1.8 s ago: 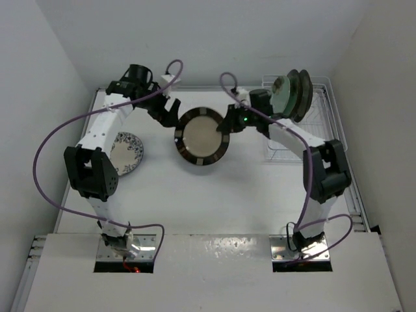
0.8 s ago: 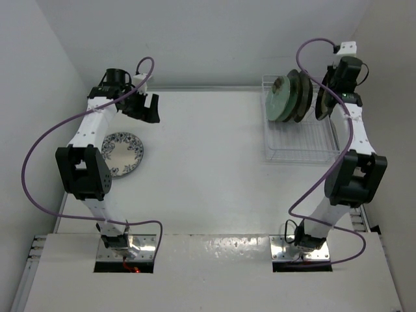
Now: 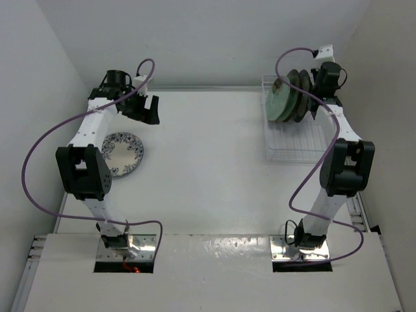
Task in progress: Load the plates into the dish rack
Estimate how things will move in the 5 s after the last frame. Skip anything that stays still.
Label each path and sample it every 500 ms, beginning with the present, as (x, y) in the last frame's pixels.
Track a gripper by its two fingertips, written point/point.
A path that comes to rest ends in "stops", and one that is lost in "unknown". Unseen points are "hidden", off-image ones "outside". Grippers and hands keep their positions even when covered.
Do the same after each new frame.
cream plate with dark striped rim: (317, 94) (317, 97) (312, 101) (310, 104) (312, 103) (314, 103) (315, 102) (314, 98) stops
blue floral plate: (121, 154) (121, 154) (121, 154) (121, 154) (121, 154) (120, 154) (119, 154) (119, 154) (117, 153) (116, 152) (161, 157)
robot's left gripper: (141, 116)/(159, 122) (141, 116)/(158, 122) (141, 116)/(158, 122) (141, 115)/(158, 122) (139, 130)/(156, 138) (134, 148)/(148, 155) (126, 152)/(142, 161) (125, 152)/(142, 161) (127, 154)/(140, 161) (134, 160)/(138, 162) (169, 166)/(170, 170)
robot's right gripper: (333, 76)/(334, 76) (332, 78)/(333, 78) (325, 85)/(325, 85) (319, 91)/(327, 90) (322, 79)/(340, 80) (339, 96)/(339, 96) (323, 128)/(323, 128) (323, 118)/(323, 118) (327, 111)/(327, 111) (324, 104)/(324, 104) (283, 100)/(284, 100)

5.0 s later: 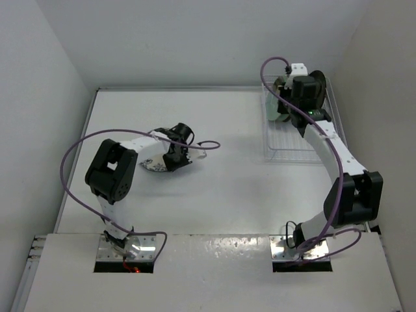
blue floral plate: (162, 157) (165, 156) (168, 155) (173, 154) (175, 154) (186, 156) (209, 139) (207, 144) (275, 88) (354, 55) (345, 74)
robot's left gripper: (171, 168)/(172, 171) (182, 157)/(186, 175) (132, 128)/(142, 128) (137, 158)/(146, 155) (150, 159)/(157, 156) (169, 158)/(169, 158) (188, 128)/(188, 128) (185, 127)/(188, 131) (168, 116)/(179, 124) (165, 120)/(177, 127) (164, 123)/(176, 130)
robot's right gripper: (280, 101)/(281, 101) (270, 104)/(274, 104) (267, 106)/(272, 105) (260, 109)/(264, 108) (262, 108)/(267, 106) (257, 109)/(266, 106) (214, 130)/(226, 120) (214, 133)/(214, 133) (277, 84)/(279, 84) (379, 53)/(382, 53) (352, 76)/(354, 77)

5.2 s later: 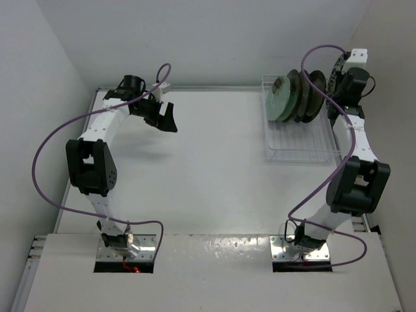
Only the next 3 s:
blue floral plate: (337, 83) (330, 95) (326, 97) stops
robot's left gripper: (164, 123)/(176, 130) (164, 126)/(176, 132) (163, 127)/(175, 133) (161, 127)/(174, 134) (161, 127)/(174, 135) (162, 130)/(174, 137) (155, 136)/(171, 146)
robot's right gripper: (350, 80)/(352, 80) (342, 94)/(344, 95) (330, 101)/(332, 101) (328, 97)/(337, 99) (334, 95)/(347, 99) (339, 118)/(349, 125) (338, 151)/(352, 171)

